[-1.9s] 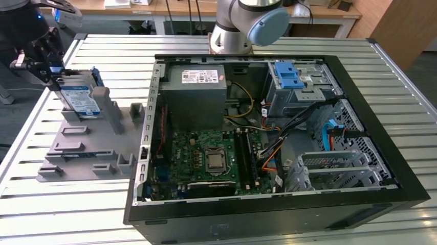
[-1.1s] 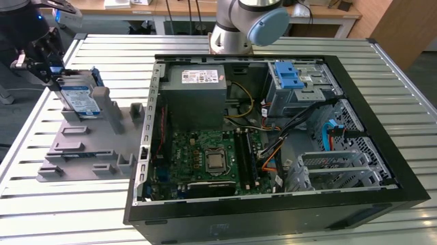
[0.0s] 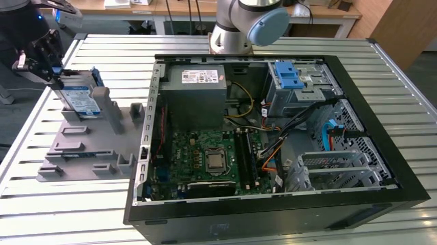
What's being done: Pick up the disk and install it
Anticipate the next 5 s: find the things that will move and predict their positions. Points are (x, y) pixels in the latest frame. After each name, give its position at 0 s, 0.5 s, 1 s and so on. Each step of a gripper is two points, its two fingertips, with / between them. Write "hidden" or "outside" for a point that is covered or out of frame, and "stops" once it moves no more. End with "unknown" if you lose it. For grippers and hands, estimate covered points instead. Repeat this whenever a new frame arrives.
hard disk in blue caddy: (81, 95) (81, 95) (80, 94) (80, 93) (79, 91) (79, 90) (78, 89) stops
gripper: (64, 83)/(60, 91) (64, 83)/(60, 91) (63, 82)/(59, 90) (63, 81)/(58, 89) (62, 80)/(57, 88) (61, 78)/(56, 86) (60, 77)/(55, 85) stops

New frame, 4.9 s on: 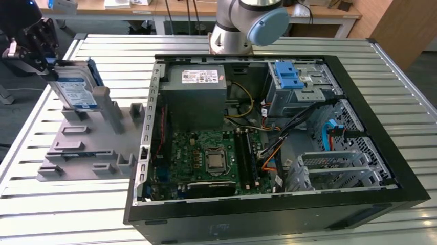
hard disk in blue caddy: (76, 86) (76, 85) (75, 84) (75, 83) (74, 81) (74, 80) (73, 79) (72, 77) stops
gripper: (59, 74)/(54, 83) (58, 73)/(53, 81) (57, 72)/(52, 80) (56, 71)/(51, 79) (55, 69)/(50, 77) (54, 68)/(49, 76) (53, 66)/(48, 74) (52, 64)/(47, 73) stops

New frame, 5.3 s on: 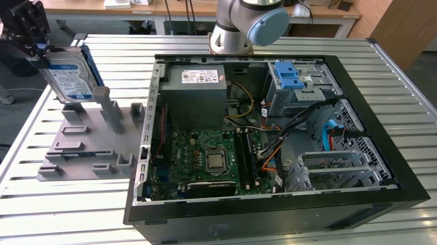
hard disk in blue caddy: (70, 75) (70, 74) (69, 73) (68, 72) (68, 70) (67, 69) (66, 68) (65, 66) (64, 64) (63, 62) (61, 60)
gripper: (50, 62)/(45, 70) (50, 62)/(45, 70) (49, 60)/(44, 68) (48, 59)/(43, 67) (47, 57)/(42, 65) (46, 56)/(41, 64) (45, 54)/(40, 62) (44, 52)/(38, 60) (42, 50)/(37, 58) (41, 47)/(35, 55) (39, 45)/(34, 53)

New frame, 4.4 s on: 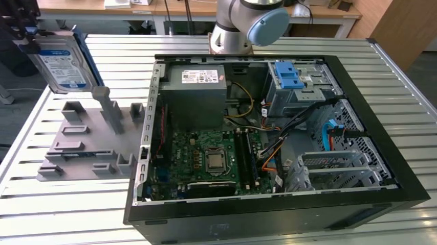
hard disk in blue caddy: (63, 62) (62, 60) (61, 58) (60, 56) (59, 53) (57, 50) (55, 47) (53, 43) (51, 40) (49, 36) (47, 32)
gripper: (41, 48)/(36, 56) (40, 45)/(34, 54) (38, 43)/(32, 51) (37, 41)/(31, 49) (35, 38)/(29, 46) (33, 35)/(27, 43) (31, 32)/(24, 40) (28, 28)/(22, 36) (25, 24)/(19, 32) (23, 19)/(16, 27) (20, 15)/(13, 23)

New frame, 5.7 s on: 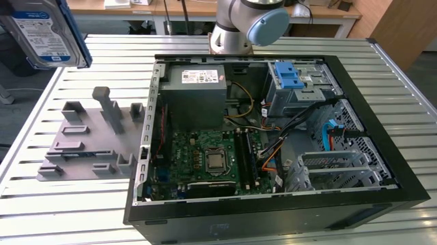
hard disk in blue caddy: (44, 29) (44, 28) (44, 27) (44, 27) (43, 24) (42, 22) (41, 20) (40, 17) (40, 18) stops
gripper: (17, 11)/(9, 18) (16, 11)/(9, 18) (17, 10)/(9, 18) (17, 9)/(10, 17) (17, 8)/(9, 16) (13, 2)/(6, 10) outside/(4, 7) outside/(4, 7) outside/(4, 7) (12, 1)/(4, 9) (11, 2)/(3, 11)

